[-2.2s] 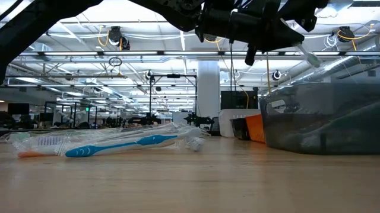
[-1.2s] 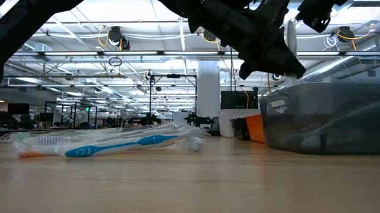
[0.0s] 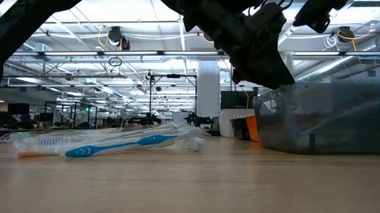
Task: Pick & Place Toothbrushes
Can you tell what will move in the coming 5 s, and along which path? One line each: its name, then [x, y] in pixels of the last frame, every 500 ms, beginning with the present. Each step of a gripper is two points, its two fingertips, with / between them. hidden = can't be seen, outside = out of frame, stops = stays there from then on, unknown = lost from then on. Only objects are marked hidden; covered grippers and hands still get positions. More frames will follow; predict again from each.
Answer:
white wrapped toothbrush: [289, 95] [305, 117] [310, 122] [312, 123] stops
purple wrapped toothbrush: [123, 136] [123, 136] [123, 136] [123, 136] [123, 136] [123, 136] [123, 137] [123, 137] [126, 114] [135, 81] [158, 54]
orange wrapped toothbrush: [137, 135] [137, 135] [137, 135] [137, 135] [137, 135] [137, 135] [137, 136] [137, 136] [139, 115] [147, 83] [167, 55]
robot's left gripper: [286, 89]/[291, 83] [288, 74]/[295, 64] [262, 84]/[268, 76] [192, 98]/[194, 98] [185, 98]/[187, 99] [141, 110]/[145, 107] [129, 122]/[132, 120] [126, 140]/[130, 139] [130, 127]/[130, 127] [146, 63]/[146, 63] [164, 48]/[164, 48]
robot's right gripper: [297, 20]/[295, 25] [297, 20]/[295, 25] [297, 32]/[296, 36] [296, 30]/[294, 35] [299, 42]/[298, 46] [293, 35]/[291, 39] [289, 31]/[288, 36] [289, 31]/[288, 36] [289, 32]/[288, 36] [277, 37]/[275, 42] [259, 21]/[257, 28]

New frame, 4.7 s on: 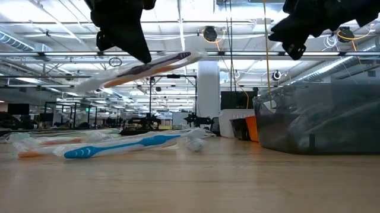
purple wrapped toothbrush: [140, 70] [169, 44] [183, 33] [184, 33] [184, 32] [186, 41] [192, 89] [198, 138] [199, 147] stops
orange wrapped toothbrush: [151, 71] [178, 44] [191, 33] [192, 32] [193, 31] [195, 32] [201, 44] [207, 56] [230, 75] [249, 88] [257, 100]
robot's left gripper: [150, 62]/[150, 61] [177, 35]/[177, 35] [189, 24]/[189, 24] [190, 22]/[190, 22] [194, 16]/[194, 16] [192, 18]/[192, 18] [191, 21]/[192, 18] [187, 28]/[190, 20] [187, 32]/[190, 26] [188, 36]/[191, 31] [189, 39]/[193, 34]
robot's right gripper: [273, 31]/[271, 37] [248, 15]/[245, 22] [238, 7]/[235, 14] [238, 1]/[234, 9] outside/[226, 10] outside/[220, 4] [222, 2]/[221, 5] [225, 24]/[225, 27] [242, 47]/[242, 49] [256, 61]/[256, 62] [262, 73]/[263, 74]

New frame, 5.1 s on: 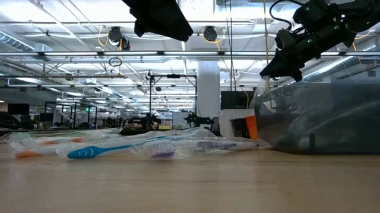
blue wrapped toothbrush: [123, 138] [123, 138] [123, 138] [123, 138] [123, 138] [123, 138] [124, 137] [128, 129] [179, 79] [208, 50] [214, 47]
robot's left gripper: [189, 40]/[193, 35] [189, 40]/[193, 35] [189, 40]/[193, 35] [181, 50]/[185, 46] [158, 82]/[163, 81] [146, 118]/[151, 119] [138, 143]/[143, 144] [144, 137]/[144, 137] [199, 66]/[199, 66] [222, 34]/[223, 33] [224, 37]/[224, 37]
robot's right gripper: [262, 73]/[263, 74] [255, 79]/[257, 81] [255, 80]/[260, 85] [250, 65]/[251, 75] [247, 48]/[246, 60] [247, 47]/[245, 59] [247, 47]/[245, 59] [247, 47]/[245, 59] [246, 44]/[244, 56] [240, 29]/[237, 42] [229, 25]/[227, 39]

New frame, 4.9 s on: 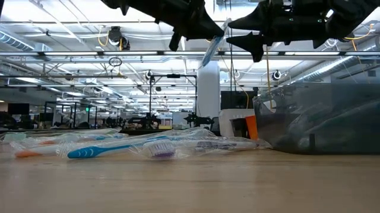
blue wrapped toothbrush: [214, 45] [214, 53] [215, 57] [228, 71] [239, 83] [244, 91] [246, 96] [248, 101] hidden hidden hidden
robot's left gripper: [224, 35]/[224, 35] [223, 42]/[224, 40] [216, 49]/[218, 48] [204, 60]/[205, 59] [203, 61]/[204, 60] [203, 61]/[204, 60] [203, 61]/[204, 60] [203, 61]/[204, 60] [203, 61]/[204, 60] [190, 77]/[191, 76] [107, 110]/[108, 110]
robot's right gripper: [231, 26]/[229, 39] [225, 34]/[225, 36] [227, 36]/[227, 37] [237, 51]/[237, 51] [250, 66]/[250, 67] [248, 77]/[248, 77] [245, 80]/[249, 84] [245, 74]/[251, 79] [251, 64]/[257, 70] [246, 63]/[250, 69] [243, 60]/[246, 66]

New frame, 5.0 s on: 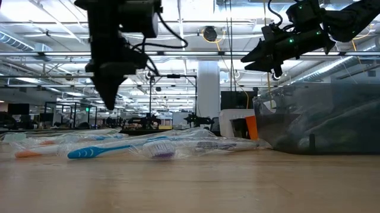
green wrapped toothbrush: [61, 135] [61, 135] [59, 135] [92, 114] [125, 93] [184, 61] [210, 36] [223, 30] [236, 27] [253, 22] [270, 18]
robot's left gripper: [107, 110]/[108, 110] [79, 127]/[80, 132] [78, 138]/[78, 139] [91, 124]/[91, 124] [139, 94]/[139, 94] [206, 49]/[206, 48] [222, 24]/[222, 24] [228, 9]/[229, 8] [240, 11]/[241, 9] [238, 15]/[241, 9] [227, 16]/[230, 10]
robot's right gripper: [243, 60]/[246, 66] [243, 59]/[246, 66] [243, 60]/[246, 66] [243, 60]/[246, 66] [242, 58]/[245, 65] [240, 44]/[239, 53] [241, 11]/[236, 23] outside/[236, 10] outside/[236, 5] outside outside

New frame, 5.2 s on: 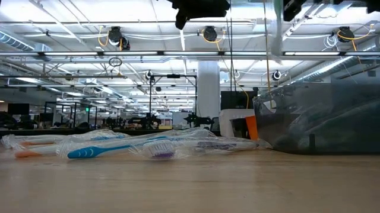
green wrapped toothbrush: [277, 17] [292, 36] [296, 54] [294, 61] [306, 57] [330, 76] [333, 108] [332, 115] stops
robot's left gripper: [227, 13]/[230, 7] [227, 11]/[230, 5] [227, 12]/[230, 6] [227, 13]/[229, 8] [226, 14]/[229, 8] [226, 14]/[229, 8] [226, 14]/[229, 9] [201, 50]/[203, 46] [137, 99]/[141, 99] [106, 118]/[110, 119] [93, 125]/[98, 125]
robot's right gripper: outside [292, 2]/[291, 3] [296, 33]/[296, 34] [292, 35]/[291, 36] [304, 15]/[294, 28] [317, 10]/[304, 24] [310, 30]/[303, 39] [310, 15]/[303, 26] [305, 6]/[297, 18] stops

